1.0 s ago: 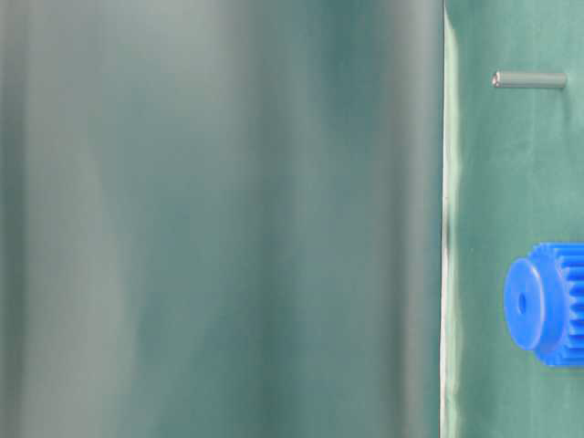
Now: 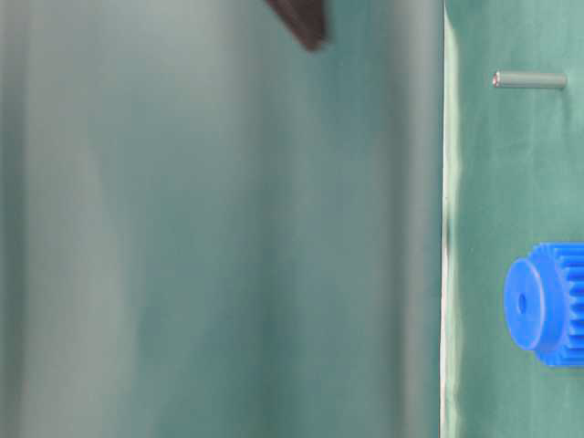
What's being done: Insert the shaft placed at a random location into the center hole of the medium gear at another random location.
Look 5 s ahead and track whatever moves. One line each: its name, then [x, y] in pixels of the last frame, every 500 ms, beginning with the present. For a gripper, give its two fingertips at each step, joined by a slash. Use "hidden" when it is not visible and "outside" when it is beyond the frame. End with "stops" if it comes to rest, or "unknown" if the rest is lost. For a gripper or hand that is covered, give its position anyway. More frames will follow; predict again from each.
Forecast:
metal shaft: [529, 80] [529, 80] [529, 80] [531, 81] [457, 94] [435, 107] [429, 258] [445, 307] [463, 305] [480, 303] [422, 298]
black robot gripper: [318, 45]/[310, 47] [473, 89]/[449, 85] [514, 89]/[488, 84] [511, 88]/[499, 86] [433, 99]/[427, 97] [412, 113]/[407, 111] [404, 265]/[400, 262] [421, 316]/[416, 312] [437, 315]/[432, 311] [454, 314]/[449, 309] [399, 308]/[396, 303]

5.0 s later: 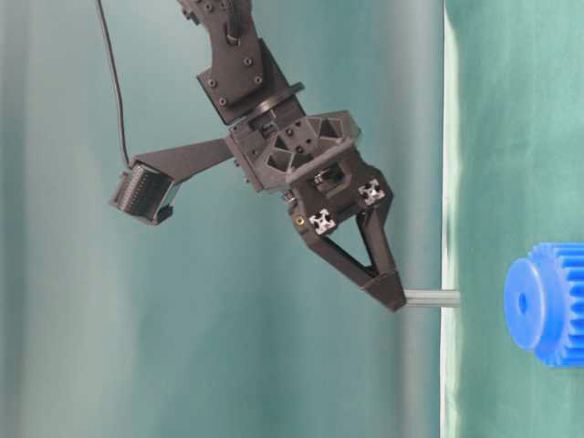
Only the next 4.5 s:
metal shaft: [422, 297] [476, 304] [527, 305] hidden hidden hidden [544, 303] stops
black robot gripper: [399, 308]/[395, 303] [453, 315]/[447, 310] [504, 316]/[498, 311] [518, 316]/[511, 310] [488, 306]/[480, 299] [459, 297]/[448, 289] [431, 284]/[418, 275] [433, 207]/[418, 200] [433, 193]/[416, 187] [433, 193]/[416, 187]

